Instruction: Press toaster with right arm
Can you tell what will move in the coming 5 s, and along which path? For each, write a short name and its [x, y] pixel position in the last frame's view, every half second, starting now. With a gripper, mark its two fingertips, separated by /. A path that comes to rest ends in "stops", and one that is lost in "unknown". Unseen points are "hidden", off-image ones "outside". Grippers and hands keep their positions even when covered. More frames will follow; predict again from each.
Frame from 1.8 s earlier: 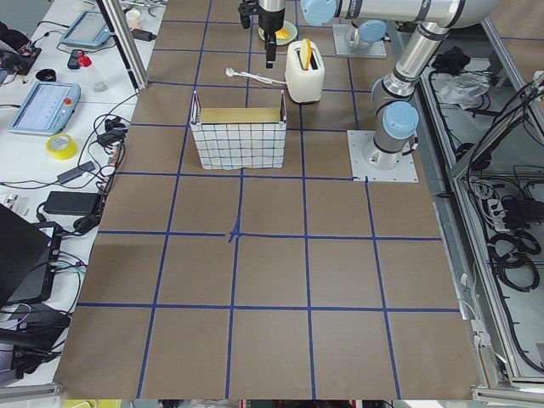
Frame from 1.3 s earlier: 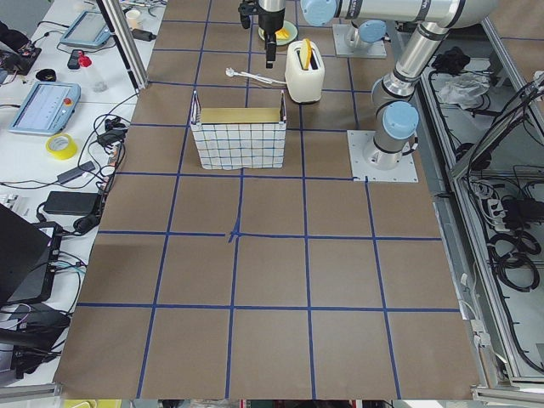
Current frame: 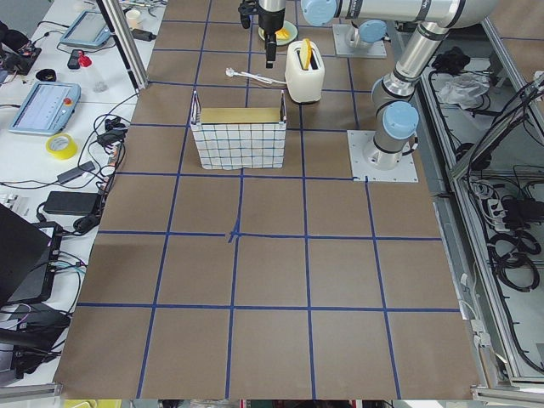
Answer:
robot's right gripper: outside outside [302, 6]/[302, 6] [302, 20]/[302, 20] [307, 31]/[307, 31] [300, 34]/[300, 34] [300, 36]/[300, 36] [302, 39]/[302, 39] [300, 41]/[300, 41] [300, 43]/[300, 43] [300, 46]/[300, 46]

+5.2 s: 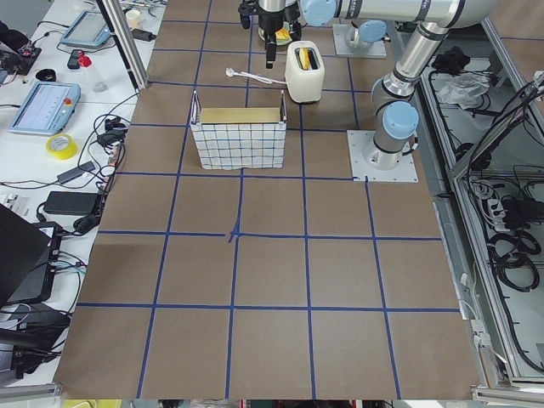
robot's right gripper: [299, 47]/[299, 47] [299, 49]/[299, 49] [294, 44]/[294, 44] [288, 27]/[288, 27] [278, 5]/[278, 4] outside outside outside outside stops

